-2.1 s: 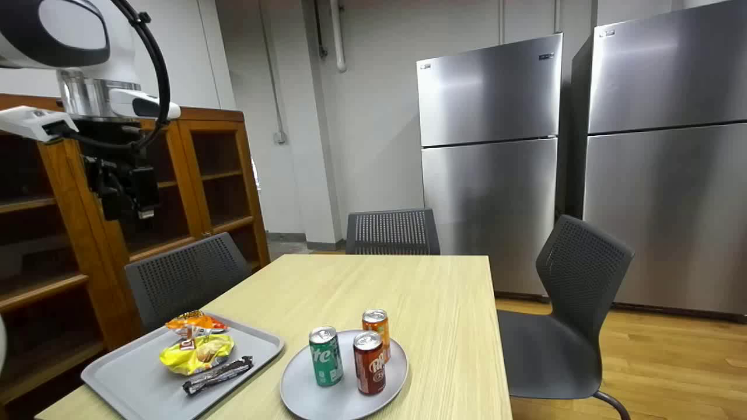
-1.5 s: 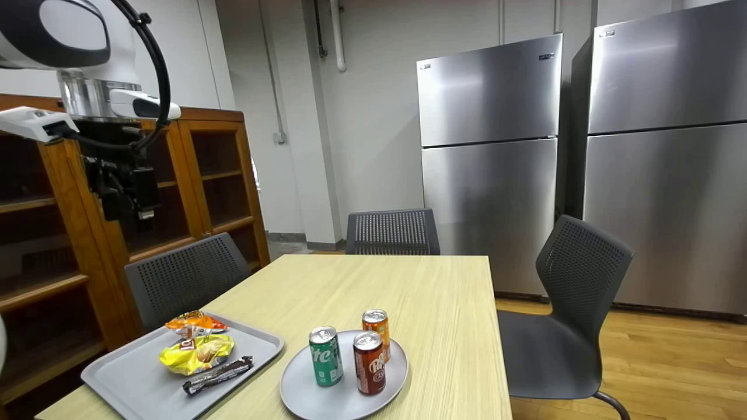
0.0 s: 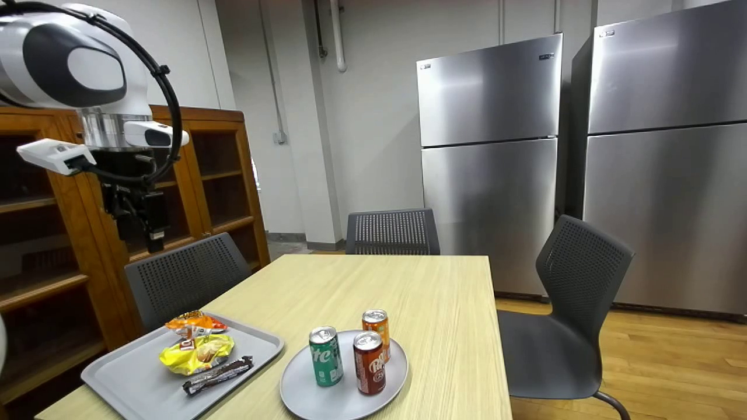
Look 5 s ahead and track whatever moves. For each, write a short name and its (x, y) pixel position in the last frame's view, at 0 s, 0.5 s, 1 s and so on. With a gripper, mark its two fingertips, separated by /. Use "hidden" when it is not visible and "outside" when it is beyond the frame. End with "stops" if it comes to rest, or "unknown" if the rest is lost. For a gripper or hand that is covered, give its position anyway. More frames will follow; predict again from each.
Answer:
yellow chip bag: (197, 354) (197, 354) (197, 354) (197, 354) (197, 354) (197, 354) (197, 354) (197, 354) (197, 354) (202, 345) (209, 334)
gripper: (160, 249)/(130, 238) (163, 272)/(139, 260) (159, 296)/(139, 282) (163, 315)/(150, 299) (174, 325)/(166, 308) (184, 334)/(178, 318) (188, 345)/(183, 329) (193, 350)/(189, 334) (196, 349)/(194, 341) (197, 345)/(197, 345) (203, 329)/(203, 329)

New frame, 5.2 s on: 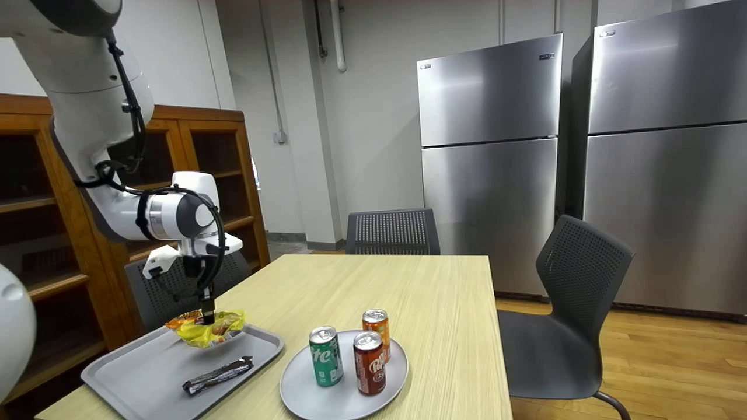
yellow chip bag: (211, 329) (241, 316) (267, 307) (279, 311) (283, 317) (286, 323) stops
gripper: (211, 321)/(211, 321) (245, 305)/(245, 305) (267, 298)/(267, 298) (279, 303)/(279, 303) (280, 309)/(281, 306) (266, 304)/(270, 292) (226, 297)/(230, 281) (196, 301)/(198, 285) (188, 309)/(190, 293) (190, 314)/(192, 299) (194, 316)/(196, 302)

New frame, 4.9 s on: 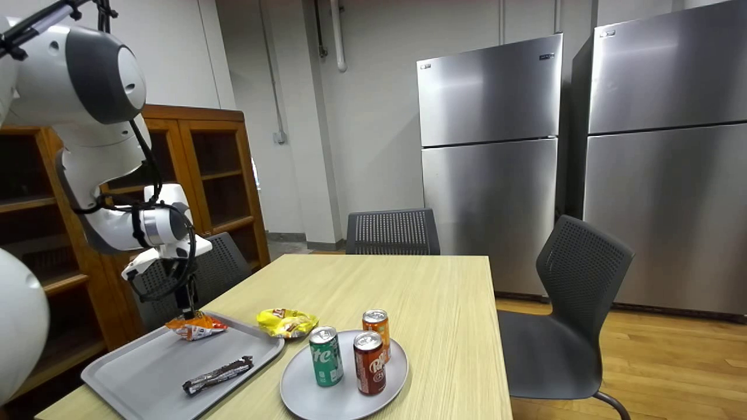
orange chip bag: (196, 325) (195, 324) (195, 317) (195, 309) (211, 292) (234, 287) (250, 291) (257, 298) (259, 303) stops
gripper: (194, 316)/(196, 301) (197, 316)/(198, 308) (197, 313)/(197, 313) (196, 302)/(196, 302) (211, 284)/(211, 284) (236, 278)/(236, 278) (249, 282)/(249, 282) (257, 290)/(257, 290) (255, 292)/(256, 286) (235, 289)/(238, 275) (218, 298)/(221, 284)

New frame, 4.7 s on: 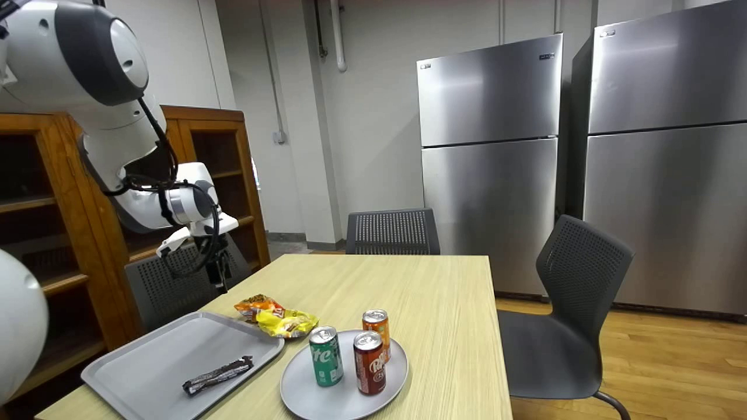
gripper: (227, 291)/(229, 277) (213, 305)/(216, 292) (201, 324)/(203, 311) (197, 345)/(200, 329) (200, 371)/(207, 347) (200, 387)/(211, 358) (205, 389)/(217, 360) (210, 389)/(221, 360) (213, 385)/(223, 357) (216, 386)/(224, 358) (219, 386)/(224, 366)

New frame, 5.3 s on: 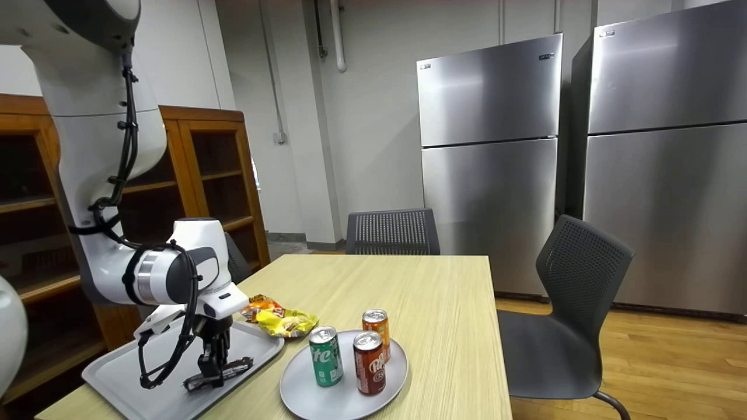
dark wrapped candy bar: (218, 373) (210, 361) (198, 340) (196, 323) (197, 309) (197, 303) (196, 305) (193, 313) (189, 325) (197, 345) (209, 361)
gripper: (220, 383)/(223, 372) (215, 371)/(217, 366) (201, 347)/(202, 343) (203, 321)/(203, 317) (204, 311)/(204, 308) (203, 308)/(203, 305) (203, 308)/(203, 305) (198, 316)/(198, 313) (195, 331)/(195, 328) (203, 352)/(203, 349) (218, 368)/(218, 365)

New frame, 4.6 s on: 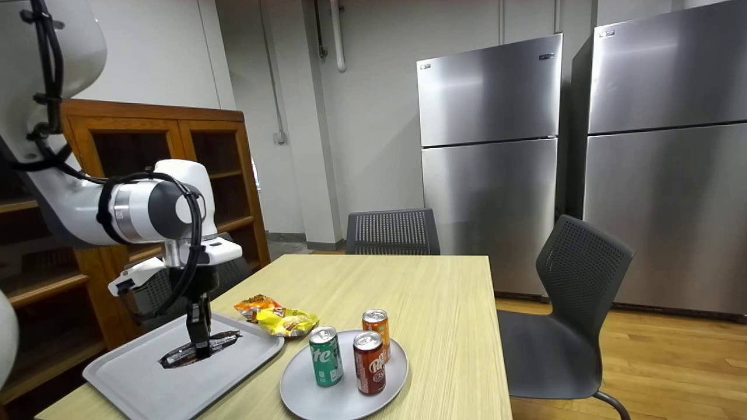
dark wrapped candy bar: (200, 349) (212, 364) (214, 383) (216, 398) (218, 405) (221, 409) stops
gripper: (206, 356)/(206, 352) (219, 371)/(219, 368) (220, 390)/(220, 387) (221, 406)/(220, 402) (223, 415)/(222, 412) (224, 419)/(221, 407) (226, 399)/(224, 380) (226, 379)/(226, 359) (233, 378)/(233, 356) (256, 374)/(255, 351) (280, 369)/(277, 345)

